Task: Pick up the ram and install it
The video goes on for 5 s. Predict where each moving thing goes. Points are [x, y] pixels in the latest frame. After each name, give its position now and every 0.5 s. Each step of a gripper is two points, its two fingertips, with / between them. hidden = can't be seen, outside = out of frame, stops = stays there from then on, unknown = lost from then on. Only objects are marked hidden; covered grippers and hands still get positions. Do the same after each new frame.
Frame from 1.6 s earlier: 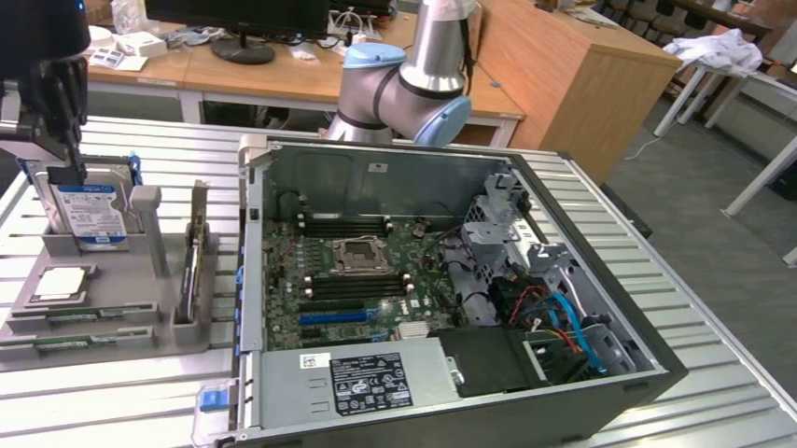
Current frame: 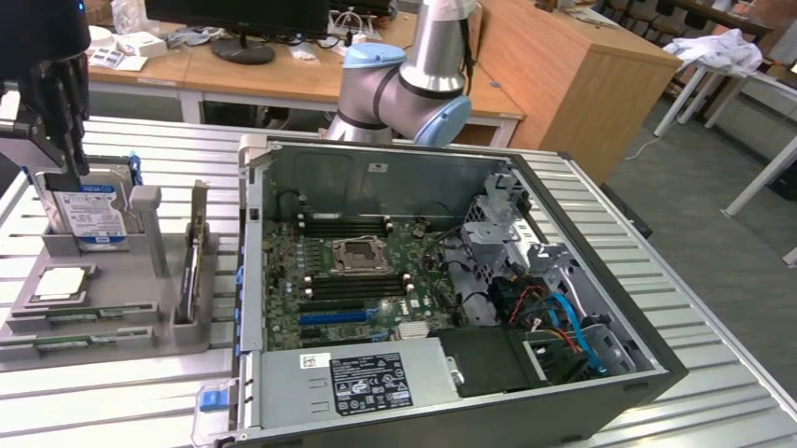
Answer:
gripper: [74, 175]/[70, 184] [75, 172]/[68, 186] [77, 175]/[70, 189] [78, 180]/[72, 194] [80, 185]/[74, 199] [82, 190]/[75, 204] [83, 195]/[77, 209] [84, 199]/[78, 213] [86, 204]/[80, 218] [87, 209]/[81, 223] [88, 213]/[82, 227]

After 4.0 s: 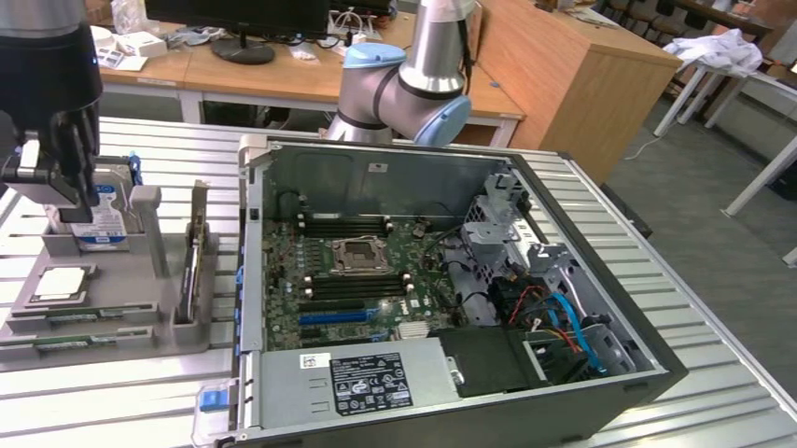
gripper: [86, 204]/[80, 218] [87, 209]/[81, 223] [88, 213]/[82, 227] [89, 214]/[83, 229] [89, 215]/[83, 229] [84, 215]/[78, 229] [83, 215]/[77, 229] [83, 216]/[77, 230] [85, 222]/[79, 236] [86, 227]/[80, 241] [88, 232]/[82, 246]

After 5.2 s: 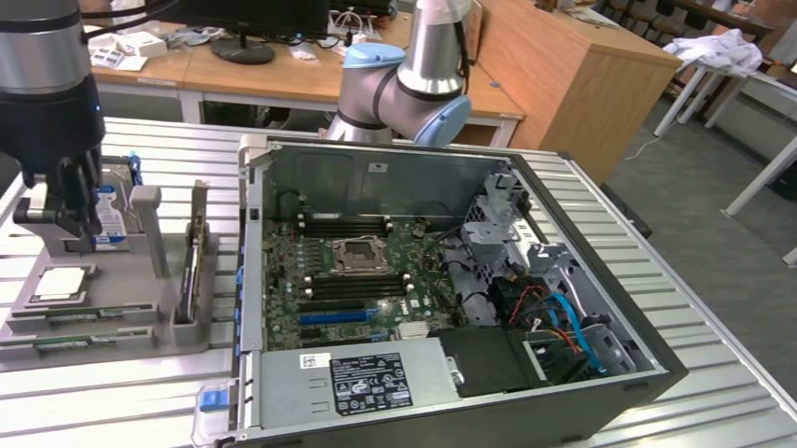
gripper: [88, 233]/[83, 248] [90, 238]/[84, 253] [92, 243]/[86, 258] [93, 248]/[88, 263] [94, 252]/[89, 267] [96, 257]/[91, 271] [97, 260]/[92, 275] [98, 263]/[93, 278] stops

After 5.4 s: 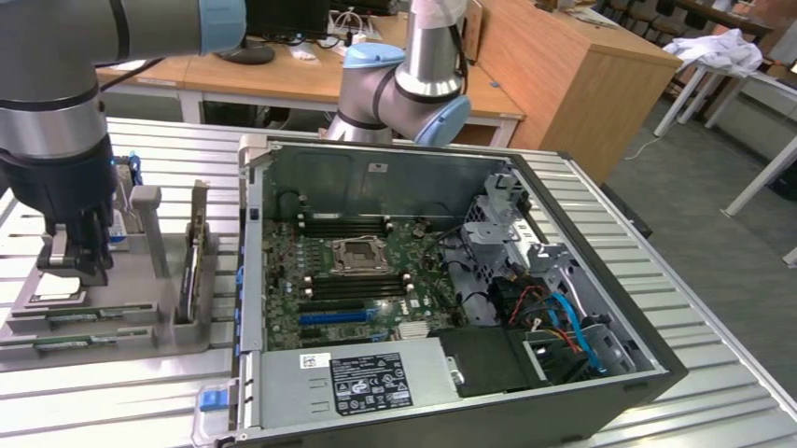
gripper: [100, 268]/[95, 282] [100, 270]/[95, 284] [100, 271]/[96, 285] [101, 272]/[96, 287] [101, 274]/[97, 288] [102, 275]/[97, 289] [101, 275]/[97, 289] [101, 277]/[96, 292] [99, 280]/[95, 295] [98, 284]/[93, 299] [96, 288]/[91, 303]

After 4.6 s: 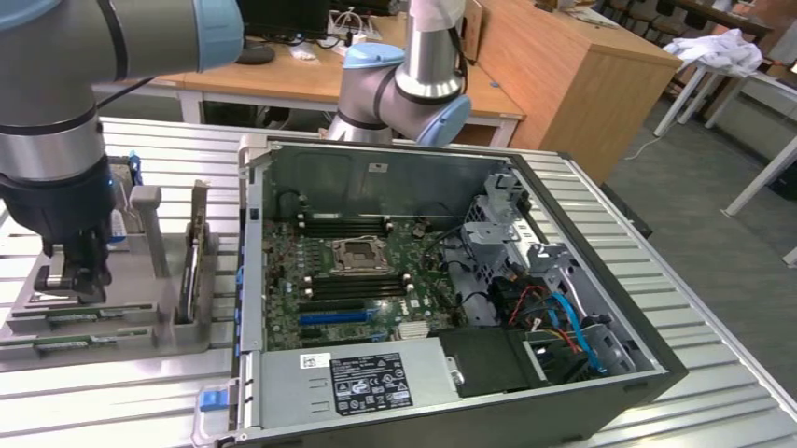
gripper: [98, 285]/[93, 300] [96, 288]/[91, 304] [95, 292]/[89, 307] [93, 295]/[88, 311] [92, 297]/[87, 313] [92, 297]/[87, 313] [93, 299]/[88, 314] [94, 301]/[88, 317] stops

